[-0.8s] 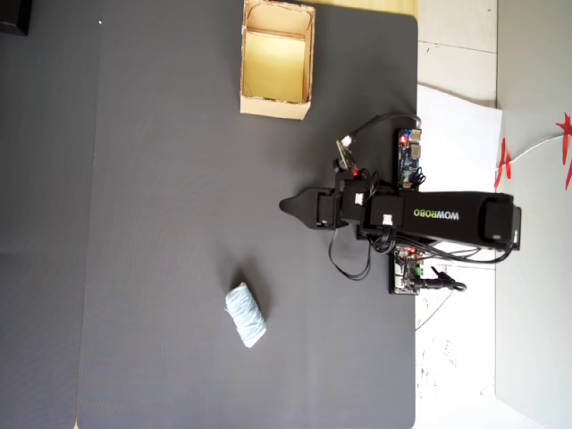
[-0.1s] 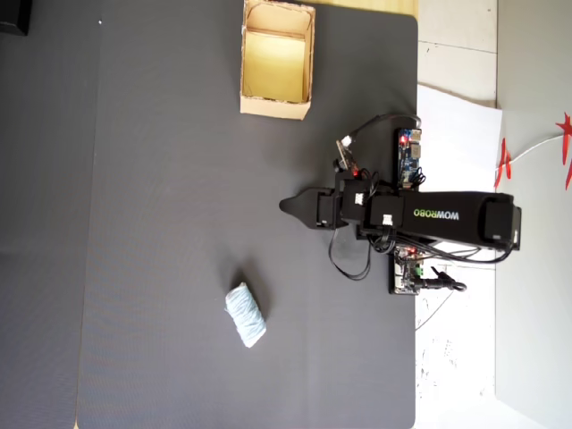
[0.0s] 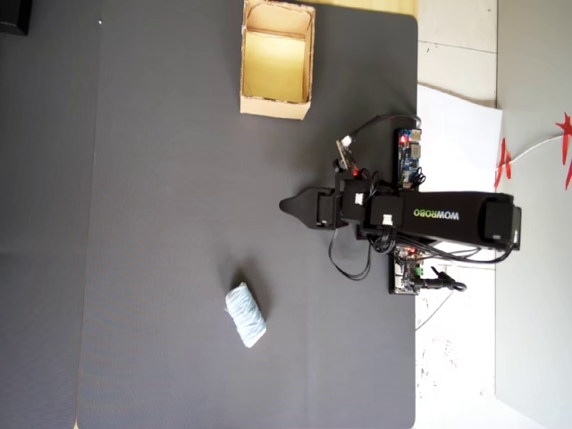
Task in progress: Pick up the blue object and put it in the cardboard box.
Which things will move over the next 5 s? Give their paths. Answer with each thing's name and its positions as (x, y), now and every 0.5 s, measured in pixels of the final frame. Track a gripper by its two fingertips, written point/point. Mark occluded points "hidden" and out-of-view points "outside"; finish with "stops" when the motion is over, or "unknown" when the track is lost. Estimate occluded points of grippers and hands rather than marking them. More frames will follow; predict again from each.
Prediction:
black robot gripper: (281, 206)/(284, 206) (281, 206)/(284, 206) (281, 206)/(284, 206) (281, 206)/(284, 206) (281, 206)/(284, 206) (281, 206)/(284, 206) (283, 240)/(287, 240) (290, 276)/(294, 271) (284, 301)/(293, 289) (254, 320)/(273, 303) (236, 328)/(259, 310)

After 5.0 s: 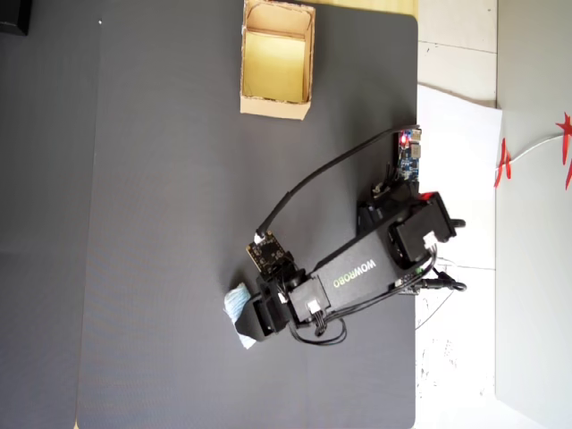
light blue yarn spool: (245, 315) (241, 318) (241, 309) (253, 255) (264, 200) (277, 140) (288, 73) (281, 72) (268, 86) stops
black robot gripper: (236, 328)/(259, 310) (231, 329)/(254, 313) (230, 319)/(251, 305) (243, 260)/(258, 254) (255, 202)/(265, 202) (269, 135)/(274, 146) (283, 57)/(286, 86) (284, 53)/(286, 91) (269, 75)/(273, 108) (272, 132)/(276, 152) (274, 189)/(278, 195)

